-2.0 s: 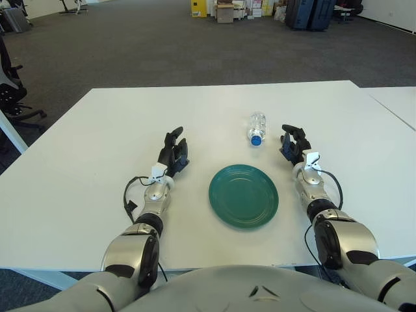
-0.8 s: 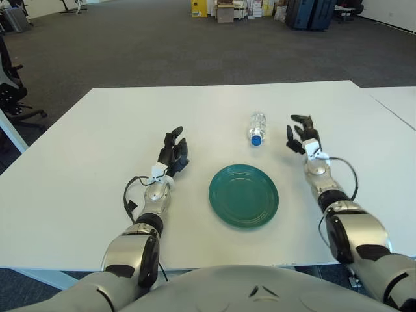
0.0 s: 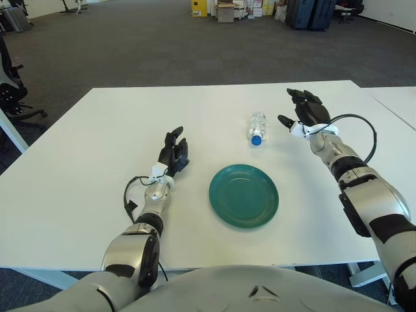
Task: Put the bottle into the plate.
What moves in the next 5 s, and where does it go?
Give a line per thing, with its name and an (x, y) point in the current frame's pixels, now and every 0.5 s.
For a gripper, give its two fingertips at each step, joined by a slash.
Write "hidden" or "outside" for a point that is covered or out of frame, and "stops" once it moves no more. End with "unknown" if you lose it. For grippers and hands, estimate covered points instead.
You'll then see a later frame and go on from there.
clear plastic bottle with blue cap: (257, 128) (257, 128) (257, 128) (258, 128) (259, 129) (260, 129) (263, 129) (266, 129) (286, 130) (296, 129) (297, 129)
right gripper: (278, 116)/(287, 90) (259, 118)/(263, 91) (242, 128)/(242, 101) (240, 133)/(240, 108) (238, 138)/(238, 116) (239, 141)/(238, 121) (242, 140)/(240, 122) (245, 138)/(242, 122) (261, 150)/(254, 133) (270, 155)/(261, 135) (273, 152)/(262, 131)

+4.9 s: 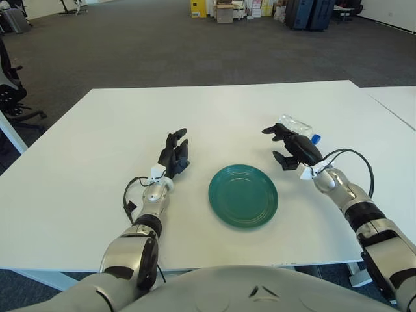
clear plastic bottle with blue cap: (298, 129) (296, 130) (295, 133) (295, 135) (295, 135) (295, 134) (295, 132) (295, 133) (286, 138) stops
right gripper: (273, 152)/(262, 131) (273, 150)/(261, 129) (279, 125)/(278, 101) (281, 115)/(288, 90) (278, 117)/(289, 89) (278, 127)/(289, 99) (279, 141)/(289, 116) (280, 143)/(291, 119) (282, 151)/(294, 128) (279, 152)/(290, 129) (278, 152)/(289, 130)

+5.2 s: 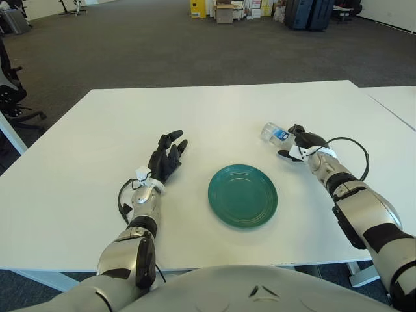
clear plastic bottle with blue cap: (283, 137) (281, 138) (279, 142) (279, 143) (278, 139) (268, 134) (254, 144) (246, 161) (244, 170) (245, 185) (245, 191)
right gripper: (278, 152)/(289, 130) (278, 154)/(288, 129) (281, 155)/(283, 131) (282, 155)/(283, 132) (280, 151)/(281, 128) (270, 148)/(270, 122) (258, 158)/(253, 130) (252, 174)/(244, 145) (252, 183)/(241, 154) (258, 195)/(242, 166) (261, 201)/(240, 167)

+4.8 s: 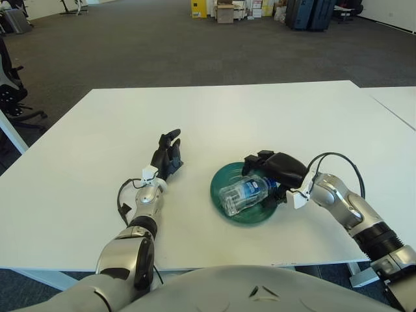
clear plastic bottle with blue cap: (247, 194) (242, 186) stops
right gripper: (263, 203)/(243, 173) (259, 197)/(235, 159) (258, 186)/(236, 143) (276, 145)/(271, 106) (295, 114)/(304, 90) (291, 124)/(296, 114) (275, 134)/(280, 123) (270, 137)/(273, 127) stops

